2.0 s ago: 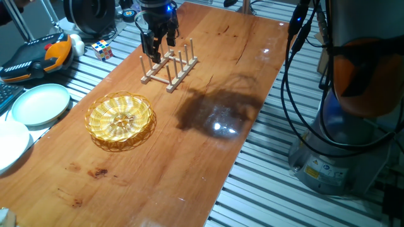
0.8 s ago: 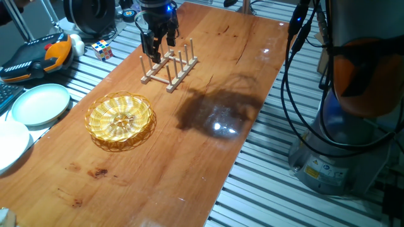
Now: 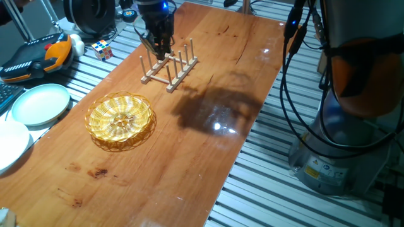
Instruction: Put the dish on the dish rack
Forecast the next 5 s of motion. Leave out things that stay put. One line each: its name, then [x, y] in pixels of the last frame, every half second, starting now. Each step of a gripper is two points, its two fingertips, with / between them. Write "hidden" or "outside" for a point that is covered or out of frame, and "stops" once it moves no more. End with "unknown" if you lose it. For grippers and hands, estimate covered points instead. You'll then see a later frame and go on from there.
gripper: [161, 59]/[168, 51] [163, 56]/[163, 56] [158, 58]/[158, 58] [152, 66]/[152, 66] [149, 72]/[149, 72] [148, 76]/[148, 76] [147, 80]/[147, 80] stops

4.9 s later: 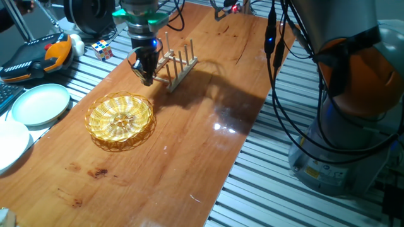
gripper: [148, 83]/[148, 83] [148, 83]/[148, 83] [145, 86]/[146, 85] [141, 91]/[145, 88] [138, 94]/[143, 91] [137, 98]/[142, 94] [136, 101]/[142, 97] [136, 104]/[141, 99] [135, 104]/[141, 100] [134, 106]/[140, 101] [135, 105]/[137, 103]

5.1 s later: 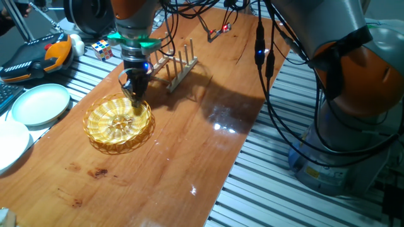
yellow woven dish: [117, 120] [116, 119] [121, 113] [126, 107] [129, 101] [132, 96] [133, 94] [133, 94] [133, 90] [134, 81] [134, 72]
gripper: [135, 105]/[137, 104] [134, 100]/[135, 99] [135, 90]/[137, 89] [138, 81]/[140, 81] [142, 76]/[143, 75] [144, 71]/[146, 70] [145, 69]/[147, 68] [145, 69]/[147, 68] [145, 69]/[147, 68] [144, 62]/[145, 61] [147, 46]/[148, 45]

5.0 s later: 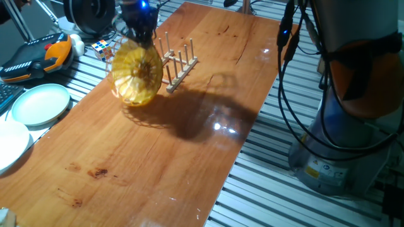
yellow woven dish: [134, 72] [139, 61] [144, 54] [148, 50] [150, 50] [152, 49] [155, 43] [159, 34] [163, 29] stops
gripper: [147, 46]/[148, 45] [152, 34]/[153, 32] [155, 27]/[157, 26] [160, 23]/[161, 22] [161, 22]/[162, 21] [161, 22]/[162, 21] [163, 13]/[164, 12] [167, 6]/[168, 4] [169, 1]/outside [168, 2]/[169, 0] [165, 3]/[166, 1]

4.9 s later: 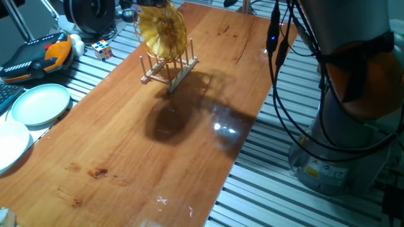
yellow woven dish: [162, 30] [161, 31] [160, 32] [160, 33] [159, 34] [158, 35] [157, 36] [157, 37] [156, 40] [156, 42] [155, 44]
gripper: [166, 3]/[167, 1] [164, 3]/[165, 1] [162, 5]/[163, 3] [161, 6]/[162, 4] [161, 6]/[161, 4] [160, 7]/[161, 5] [160, 7]/[160, 6] [159, 10]/[159, 8] [157, 13]/[158, 11] [157, 16]/[157, 14] [156, 19]/[157, 17]

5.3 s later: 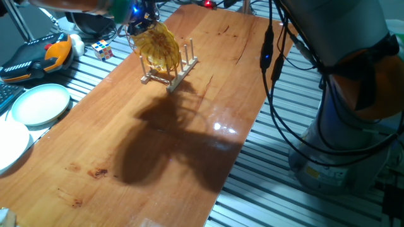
gripper: [155, 21]/[156, 19] [155, 23]/[155, 21] [155, 23]/[155, 21] [155, 22]/[155, 21] [154, 25]/[157, 18] [153, 27]/[157, 19] [155, 23]/[159, 15] [155, 24]/[159, 17] [153, 26]/[159, 19] [152, 32]/[159, 23] [152, 34]/[160, 25]

